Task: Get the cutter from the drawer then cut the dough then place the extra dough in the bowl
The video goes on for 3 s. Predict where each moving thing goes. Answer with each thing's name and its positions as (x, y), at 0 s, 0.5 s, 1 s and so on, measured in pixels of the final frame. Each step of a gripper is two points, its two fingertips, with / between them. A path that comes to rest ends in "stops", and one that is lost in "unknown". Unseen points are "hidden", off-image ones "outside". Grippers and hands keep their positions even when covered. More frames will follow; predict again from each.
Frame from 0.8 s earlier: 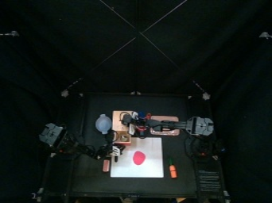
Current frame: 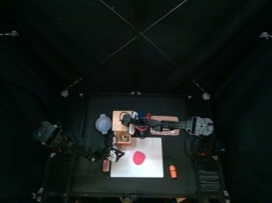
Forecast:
left gripper: (124, 154)/(123, 152) (119, 148)/(119, 146) (115, 141)/(114, 140) (111, 136)/(111, 135) stops
right gripper: (124, 126)/(125, 122) (123, 130)/(124, 126) (123, 133)/(124, 130) (123, 137)/(123, 133) (122, 137)/(123, 133) stops

